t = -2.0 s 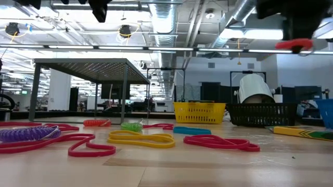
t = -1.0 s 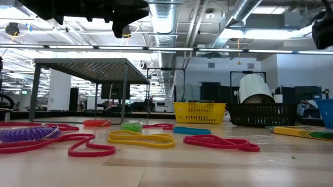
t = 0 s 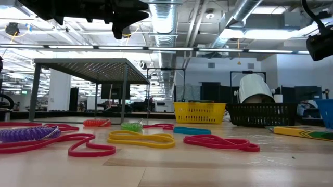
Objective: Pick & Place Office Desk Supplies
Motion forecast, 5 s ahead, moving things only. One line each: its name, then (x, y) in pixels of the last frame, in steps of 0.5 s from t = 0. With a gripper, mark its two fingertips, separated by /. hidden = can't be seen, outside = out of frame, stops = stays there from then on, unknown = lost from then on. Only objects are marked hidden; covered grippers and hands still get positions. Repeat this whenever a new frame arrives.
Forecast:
pink rubber band: (159, 126) (159, 126) (159, 126) (159, 126) (159, 126) (159, 126) (159, 126) (159, 126) (158, 121) (167, 92) (185, 68)
robot's left gripper: (148, 14)/(147, 7) (148, 11)/(146, 3) (147, 7)/outside (157, 47)/(155, 42) (161, 83)/(160, 82) (161, 103)/(159, 104) (157, 120)/(155, 123) (156, 124)/(155, 125) (152, 119)/(152, 119) (170, 74)/(170, 74) (188, 50)/(188, 50)
robot's right gripper: outside outside outside (276, 62)/(275, 67) (261, 94)/(261, 96) (253, 98)/(253, 99) (245, 94)/(246, 95) (240, 90)/(240, 91) (238, 89)/(238, 90) (209, 56)/(209, 59) (191, 39)/(193, 49)

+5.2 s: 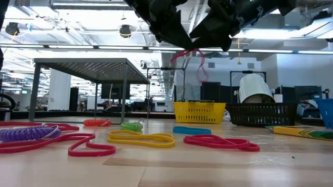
pink rubber band: (193, 61) (192, 60) (190, 56) (193, 51) (214, 47) (242, 57) (260, 83) (266, 97) (263, 103) (261, 108) (260, 111)
robot's left gripper: (191, 47)/(191, 47) (191, 47)/(191, 47) (189, 37)/(189, 37) (189, 38)/(189, 37) (184, 28)/(187, 23) (186, 25)/(186, 16) (179, 36)/(179, 25) (178, 37)/(177, 27) (177, 40)/(175, 30) (175, 42)/(174, 33) (171, 23)/(167, 11)
robot's right gripper: (190, 37)/(191, 46) (193, 43)/(194, 50) (191, 54)/(192, 59) (191, 53)/(191, 53) (200, 43)/(200, 43) (258, 50)/(258, 50) (270, 80)/(270, 80) (265, 106)/(265, 106) (267, 112)/(269, 112) (254, 90)/(257, 92) (227, 29)/(226, 39)

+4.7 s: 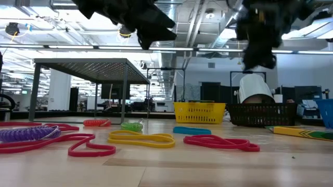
blue rubber band: (192, 130) (192, 130) (192, 130) (192, 130) (192, 130) (192, 130) (193, 130) (194, 131) (197, 128) (216, 108) (242, 81)
robot's left gripper: (175, 35)/(172, 25) (168, 21)/(163, 9) (152, 17)/(146, 5) (146, 27)/(138, 17) (127, 6)/outside outside stops
robot's right gripper: (242, 63)/(243, 70) (222, 46)/(222, 53) (202, 86)/(202, 88) (195, 111)/(196, 111) (191, 115)/(191, 116) (189, 120)/(190, 119) (189, 123)/(190, 123) (193, 138)/(195, 137) (197, 129)/(197, 129) (201, 91)/(201, 91) (235, 51)/(235, 51)

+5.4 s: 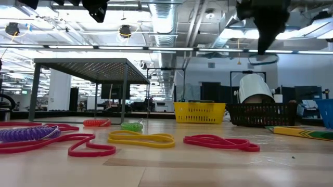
blue rubber band: (263, 59) (265, 91) (266, 112) (268, 113) (268, 112) (263, 106) (264, 106) (263, 113) (264, 120) stops
robot's left gripper: outside outside (134, 3)/outside stops
robot's right gripper: (259, 56)/(259, 56) (265, 91)/(265, 91) (264, 111)/(264, 111) (262, 109)/(262, 109) (267, 108)/(270, 109) (265, 102)/(268, 103) (262, 102)/(264, 103) (249, 92)/(251, 97) (250, 84)/(249, 89) (270, 88)/(264, 92) (280, 127)/(272, 129)

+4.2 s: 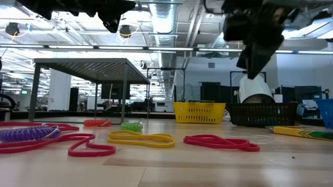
Crayola crayon box: (306, 133) (305, 133) (303, 133) (302, 133) (302, 133) (303, 133) (300, 133) (294, 132) (289, 128) (255, 113) (216, 72)
robot's right gripper: (253, 73)/(250, 79) (283, 114)/(275, 117) (266, 117)/(258, 119) (258, 112)/(251, 114) (265, 116)/(259, 118) (271, 126)/(265, 128) (276, 131)/(271, 132) (272, 131)/(272, 131) (262, 117)/(262, 117) (240, 92)/(240, 92) (225, 49)/(225, 49)

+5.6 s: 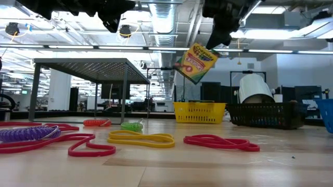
Crayola crayon box: (197, 63) (196, 73) (195, 82) (195, 87) (195, 93) hidden hidden hidden hidden hidden hidden
robot's left gripper: (134, 4)/outside outside (137, 3)/outside (137, 4)/outside (137, 4)/outside (137, 4)/outside (137, 4)/outside (137, 4)/outside (141, 6)/outside (139, 62)/(129, 61) (139, 93)/(127, 97)
robot's right gripper: (207, 49)/(207, 49) (204, 54)/(204, 54) (202, 70)/(202, 70) (202, 85)/(202, 85) (204, 85)/(204, 85) (206, 86)/(206, 86) (207, 85)/(210, 88) (203, 76)/(205, 82) (206, 5)/(204, 12) outside (250, 33)/(248, 39)

